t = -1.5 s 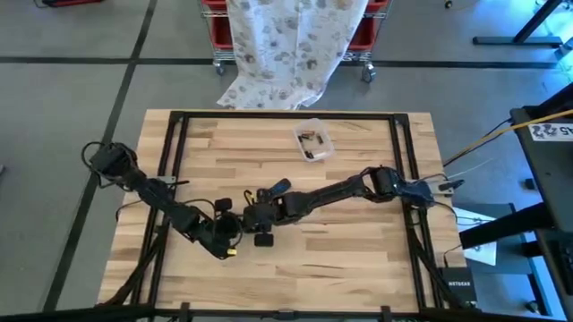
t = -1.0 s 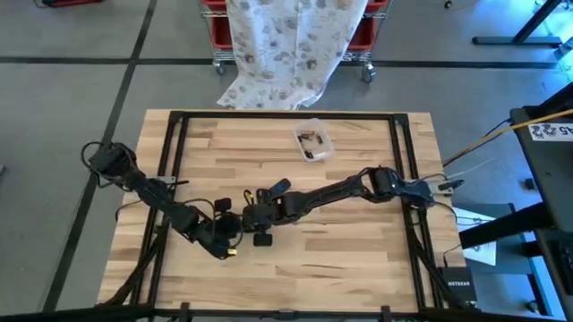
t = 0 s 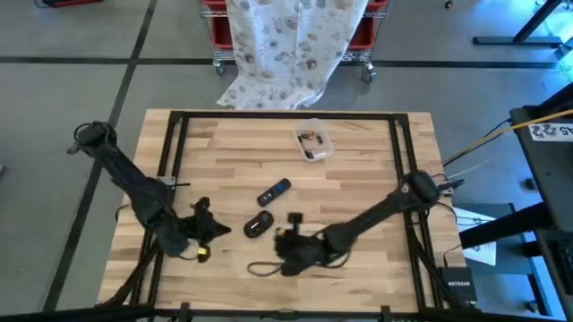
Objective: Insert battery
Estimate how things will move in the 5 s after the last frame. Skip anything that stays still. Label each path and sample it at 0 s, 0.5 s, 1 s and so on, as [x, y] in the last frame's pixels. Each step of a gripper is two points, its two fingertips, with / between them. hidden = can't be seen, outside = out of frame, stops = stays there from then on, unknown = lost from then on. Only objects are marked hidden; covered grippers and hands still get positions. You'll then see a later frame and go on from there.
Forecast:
left gripper: [231, 229]/[231, 231] [224, 220]/[224, 222] [218, 212]/[218, 213] [211, 203]/[211, 205] stops
right gripper: [276, 232]/[278, 229] [284, 231]/[286, 228] [293, 230]/[294, 228] [302, 229]/[302, 227] [302, 232]/[302, 230] [302, 236]/[302, 234] stops

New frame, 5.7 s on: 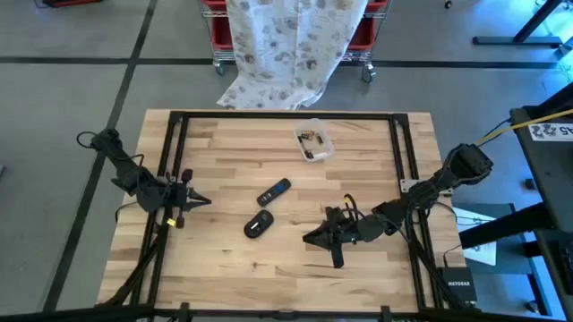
left gripper: [212, 200]/[212, 202] [212, 200]/[212, 202] [212, 200]/[212, 202] [202, 206]/[202, 207] [193, 211]/[191, 213] [201, 216]/[199, 217] [206, 218]/[204, 218] [205, 218]/[203, 217] [198, 217]/[196, 215] [193, 215]/[191, 213] [194, 211]/[192, 209]
right gripper: [303, 239]/[303, 237] [303, 239]/[303, 237] [303, 240]/[303, 238] [294, 228]/[294, 226] [286, 216]/[286, 214] [281, 217]/[281, 215] [282, 230]/[282, 227] [286, 248]/[285, 245] [287, 251]/[286, 248] stops

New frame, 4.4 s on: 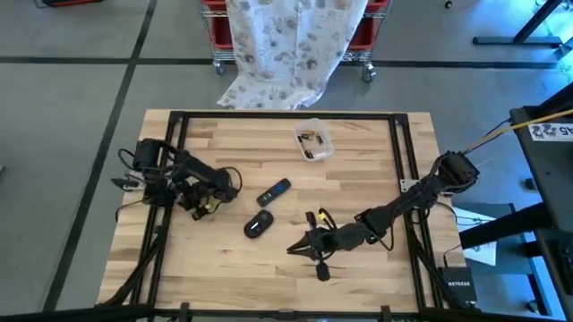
left gripper: [192, 216]/[191, 214] [193, 212]/[192, 210] [191, 208]/[189, 206] [179, 210]/[177, 208] [187, 225]/[185, 224] [195, 241]/[193, 239] [210, 240]/[211, 241] [213, 245]/[215, 247] [197, 265]/[199, 267] [191, 274]/[192, 276] [192, 270]/[193, 273]
right gripper: [287, 253]/[286, 250] [288, 254]/[287, 251] [288, 255]/[288, 251] [288, 255]/[288, 251] [288, 254]/[288, 250] [288, 253]/[287, 250] [288, 253]/[287, 250] [270, 260]/[269, 257] [240, 258]/[240, 254] [223, 250]/[222, 245] [223, 248]/[222, 244]

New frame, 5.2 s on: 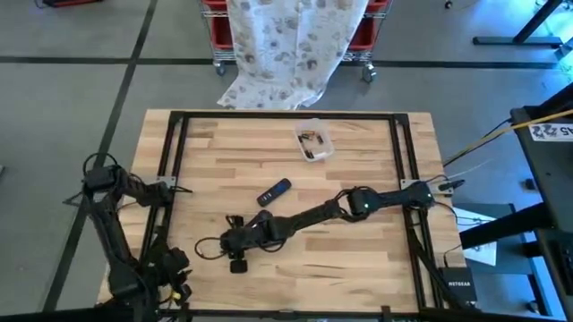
left gripper: [191, 269]/[192, 272] [197, 252]/[199, 255] [201, 249]/[202, 251] [199, 275]/[200, 278] [215, 275]/[216, 278] [224, 269]/[225, 272] [225, 265]/[226, 268] [231, 256]/[232, 258] [234, 250]/[236, 252] stops
right gripper: [225, 250]/[224, 245] [238, 256]/[236, 251] [239, 258]/[237, 253] [231, 258]/[230, 254] [231, 258]/[231, 253] [237, 258]/[236, 254] [242, 253]/[241, 250] [252, 236]/[250, 233] [258, 225]/[256, 222] [258, 224]/[255, 221] [267, 228]/[265, 226]

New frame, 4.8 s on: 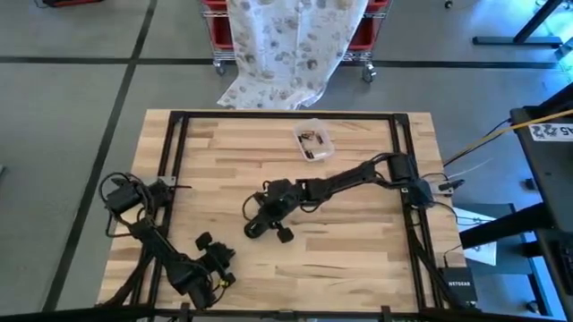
right gripper: [258, 224]/[255, 221] [282, 235]/[279, 233] [298, 244]/[295, 242] [297, 244]/[295, 240] [292, 245]/[291, 240] [294, 243]/[293, 238] [294, 243]/[295, 239] [303, 250]/[305, 247] [307, 250]/[310, 247] [302, 248]/[304, 245] [296, 246]/[298, 243]

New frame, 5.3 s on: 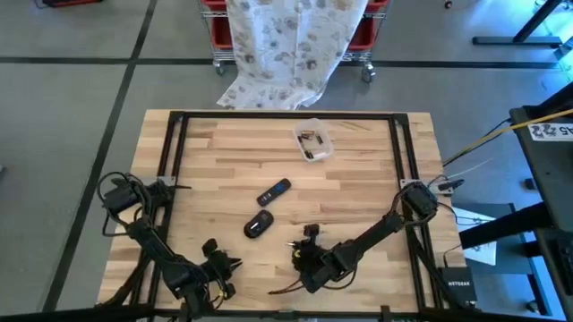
small cylindrical battery: [292, 244] hidden hidden hidden hidden hidden hidden hidden [280, 203] hidden hidden
left gripper: [241, 259]/[243, 262] [241, 261]/[242, 264] [240, 263]/[242, 267] [239, 264]/[241, 267] [236, 259]/[238, 262] [237, 257]/[239, 260] [245, 246]/[247, 249] [261, 241]/[263, 245] [254, 253]/[256, 257] [249, 257]/[251, 261] [249, 257]/[251, 260]
right gripper: [293, 245]/[295, 241] [280, 237]/[281, 234] [268, 229]/[266, 226] [258, 223]/[255, 220] [260, 224]/[257, 221] [261, 224]/[259, 222] [266, 225]/[264, 222] [276, 225]/[275, 222] [286, 220]/[285, 216] [287, 216]/[286, 212] [284, 213]/[284, 210]

